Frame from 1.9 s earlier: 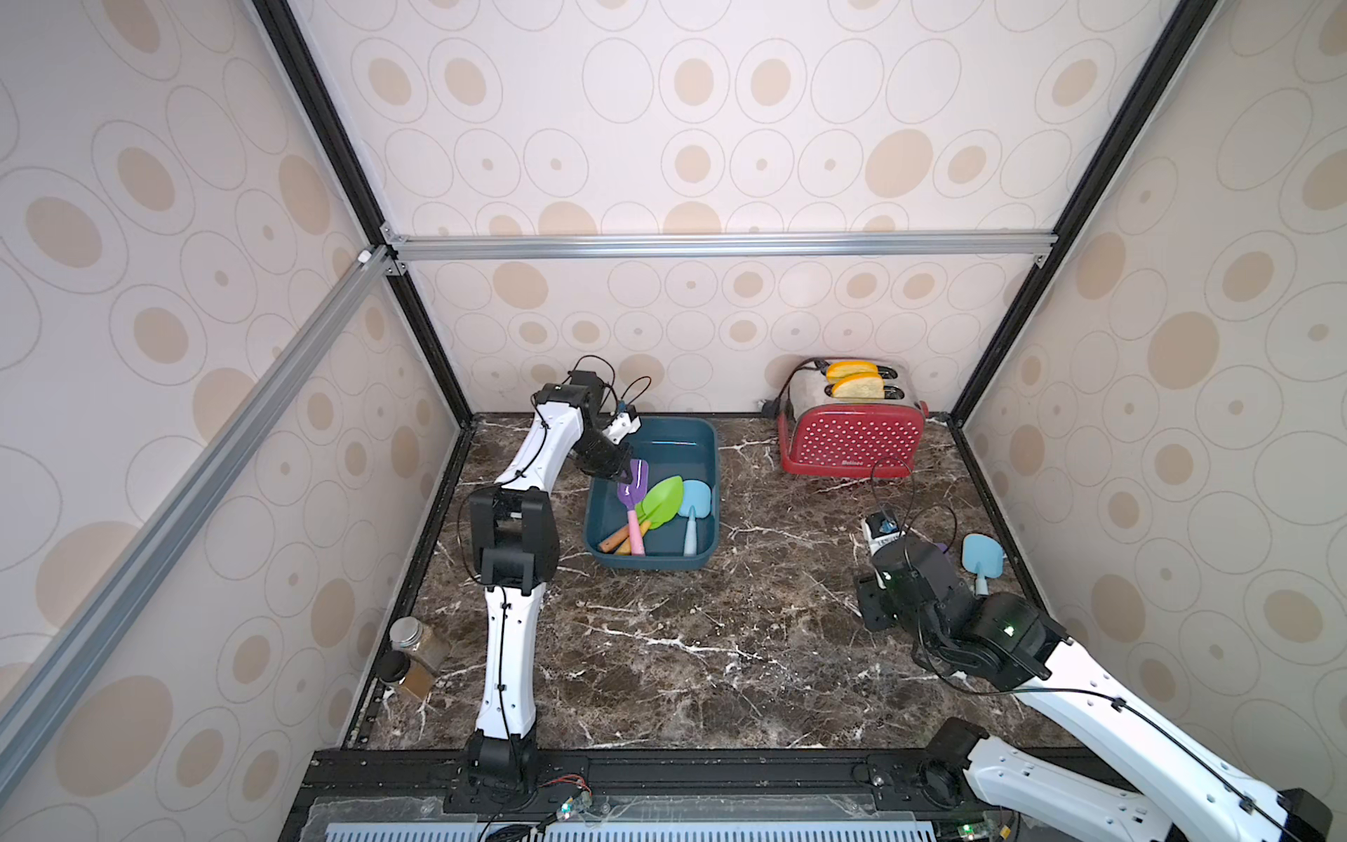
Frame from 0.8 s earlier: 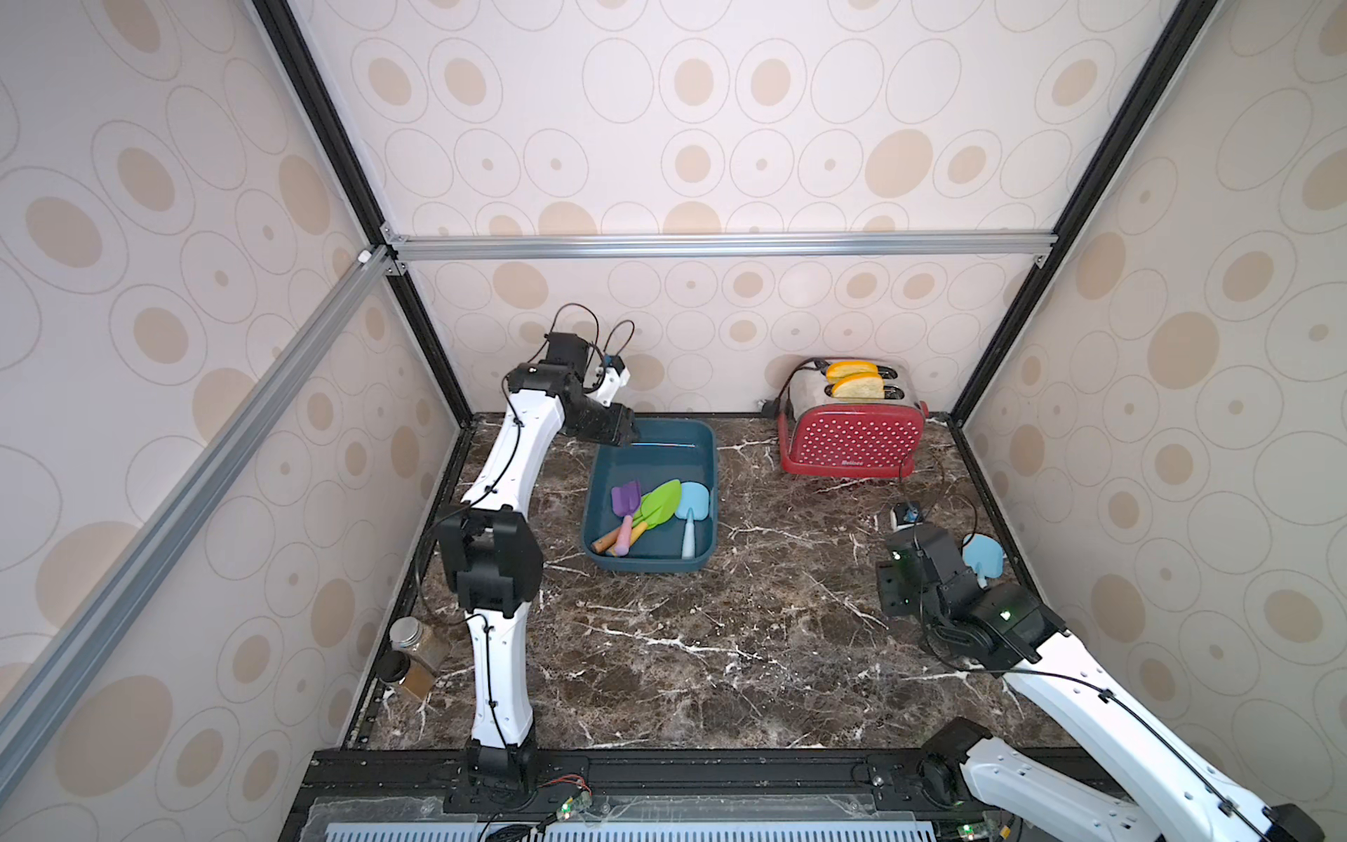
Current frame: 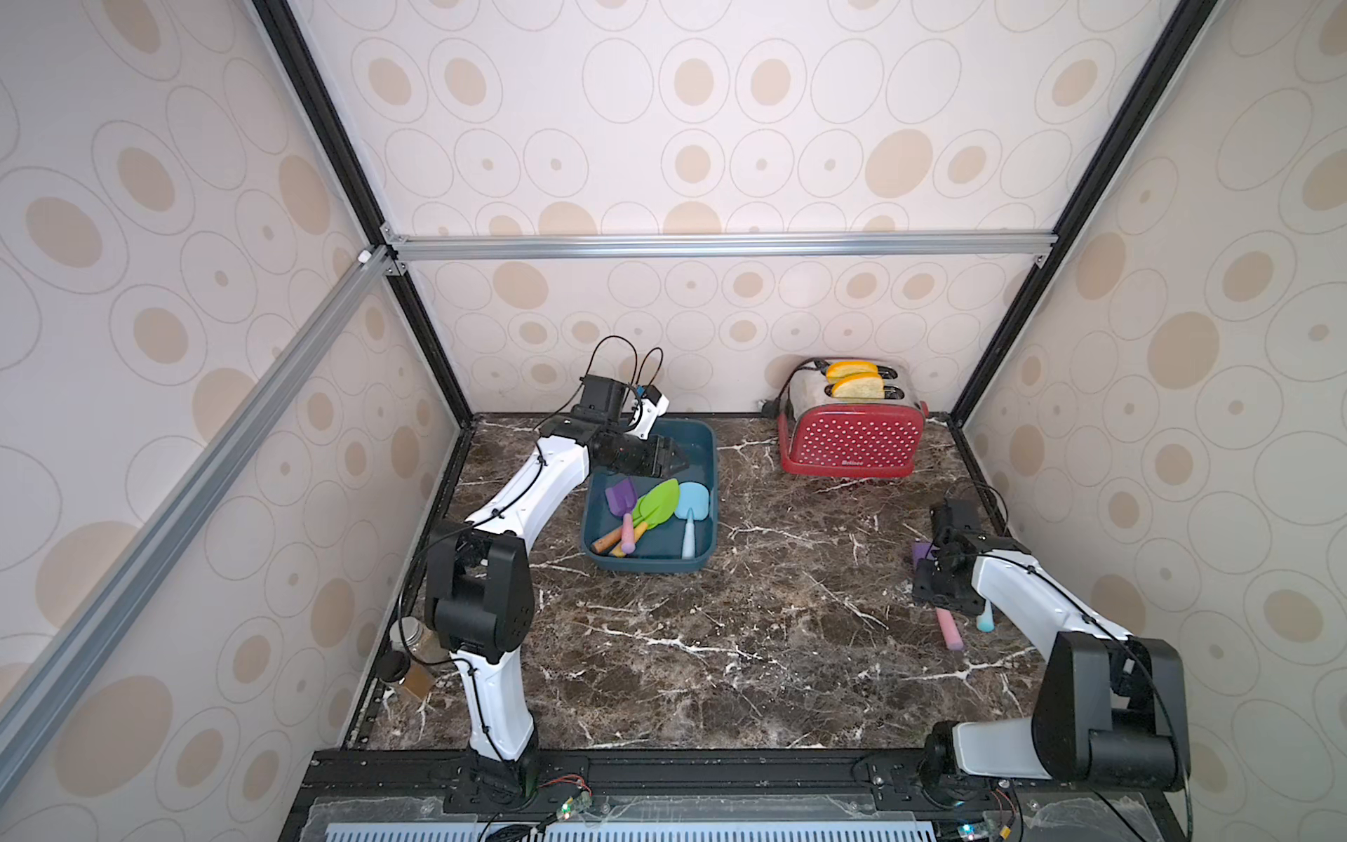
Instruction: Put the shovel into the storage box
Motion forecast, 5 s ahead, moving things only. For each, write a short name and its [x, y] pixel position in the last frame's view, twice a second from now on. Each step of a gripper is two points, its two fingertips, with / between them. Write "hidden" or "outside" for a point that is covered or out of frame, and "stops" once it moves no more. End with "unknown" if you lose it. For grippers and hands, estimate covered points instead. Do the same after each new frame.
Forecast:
purple shovel with pink handle: [934, 587] [932, 585] [923, 579] [862, 552] [803, 524] [782, 515] [770, 514] [757, 501] [738, 478] [681, 472] [667, 485]
robot's left gripper: [668, 463]/[689, 462] [670, 466]/[691, 465] [670, 465]/[691, 465] [680, 476]/[701, 471] [708, 482]/[724, 472] [741, 494]/[757, 486] [754, 495]/[761, 492] [759, 492]/[761, 492] [745, 472]/[746, 471] [663, 439]/[664, 439] [664, 466]/[666, 466]
robot's right gripper: [925, 594]/[954, 603] [922, 605]/[947, 615] [917, 601]/[924, 604] [857, 586]/[865, 587] [804, 549]/[811, 548] [785, 541]/[792, 538] [778, 540]/[786, 537] [776, 537]/[783, 533] [823, 515]/[840, 508] [869, 564]/[889, 558] [864, 580]/[883, 575]

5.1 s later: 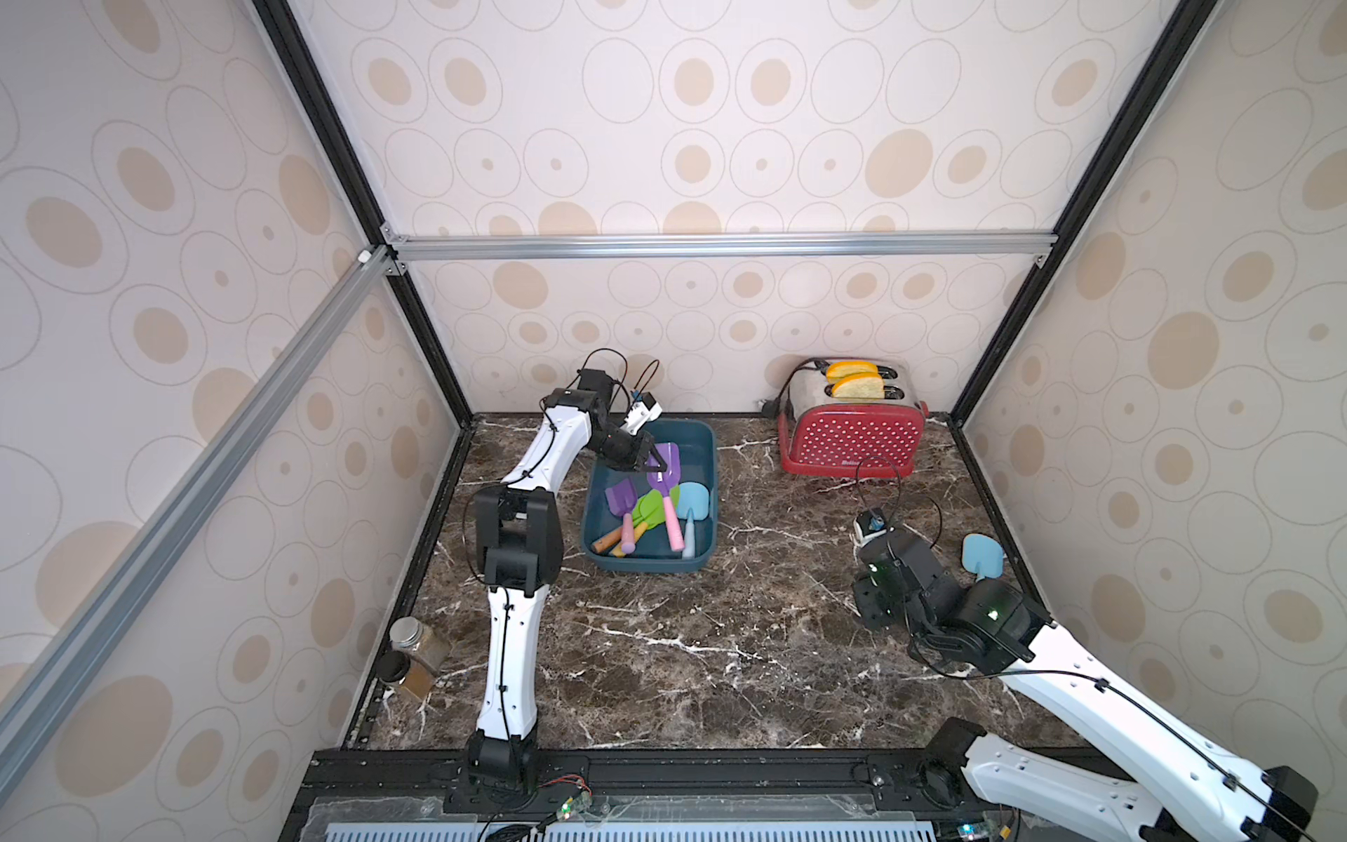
light blue shovel: [983, 573] [983, 573] [983, 573] [983, 573] [982, 573] [979, 573] [971, 569] [881, 514] [811, 499] [787, 497] [779, 499]
robot's left gripper: [665, 468]/[667, 468] [677, 490]/[685, 490] [669, 488]/[683, 488] [656, 429]/[681, 431] [664, 445]/[687, 443] [667, 442]/[690, 441] [667, 442]/[690, 441] [689, 459]/[711, 454] [731, 464]/[750, 458] [756, 479]/[776, 478] [762, 477]/[774, 476]
robot's right gripper: [861, 581]/[880, 576] [856, 583]/[875, 578] [858, 581]/[882, 576] [966, 560]/[1007, 573] [968, 578]/[1001, 594] [964, 594]/[989, 610] [965, 592]/[971, 596] [873, 544]/[882, 545] [813, 535]/[822, 533] [792, 534]/[801, 531] [787, 537]/[795, 533]

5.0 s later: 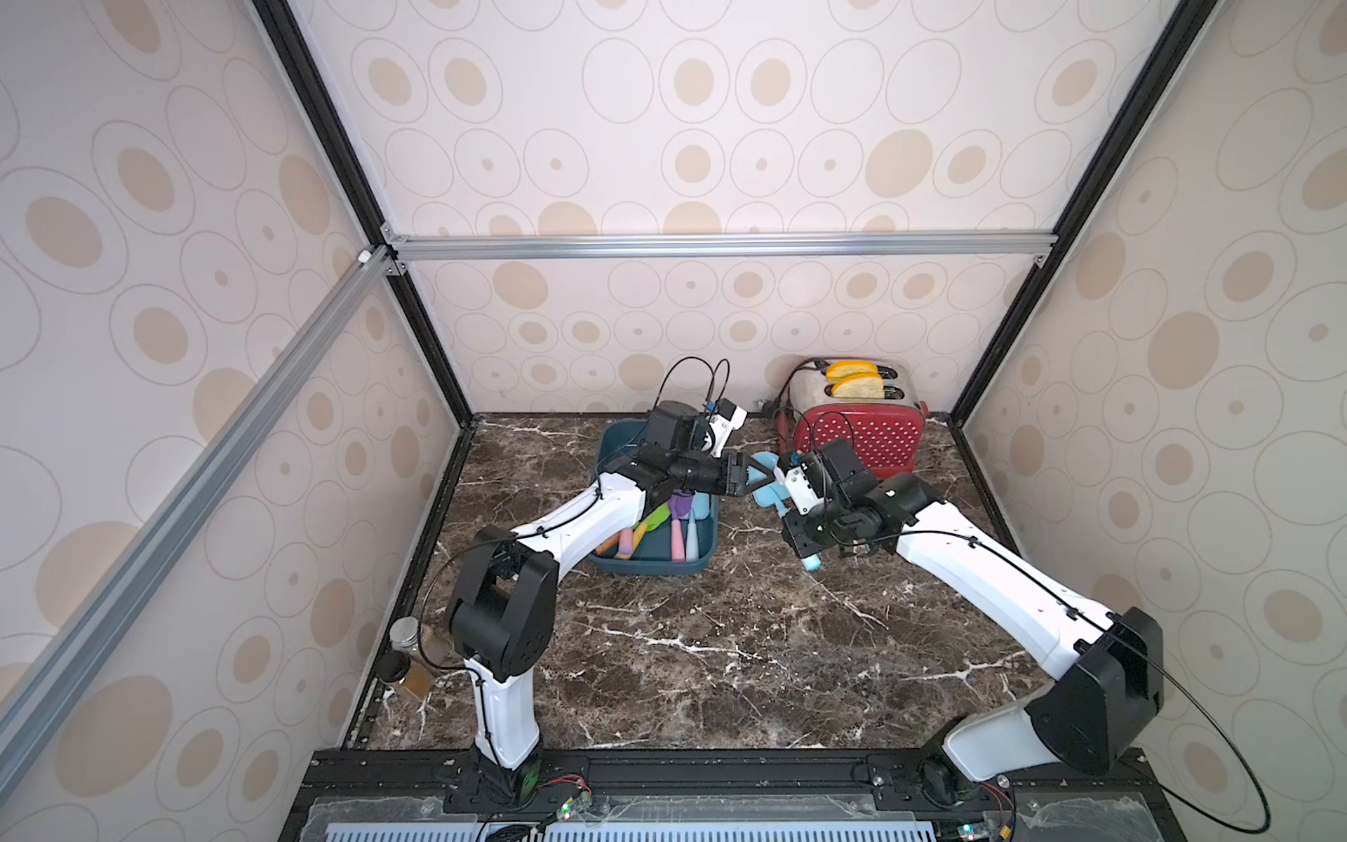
light blue shovel: [779, 499] [779, 497] [762, 483] [683, 438] [657, 468] [649, 486] [653, 503] stops
robot's left gripper: [761, 478]/[775, 477] [770, 474]/[772, 474] [766, 470]/[767, 470] [663, 408]/[664, 408] [651, 444]/[653, 444] [646, 465]/[647, 465] [648, 475]/[652, 475] [644, 477]/[653, 477] [612, 424]/[649, 426] [553, 478]/[604, 478] [492, 534]/[544, 525]
robot's right gripper: [787, 536]/[796, 533] [788, 536]/[796, 533] [810, 516]/[828, 509] [855, 547]/[876, 540] [861, 578]/[883, 571] [855, 579]/[877, 572] [852, 579]/[873, 572] [850, 580]/[871, 573] [844, 576]/[875, 566] [854, 544]/[913, 535] [901, 547]/[956, 549]

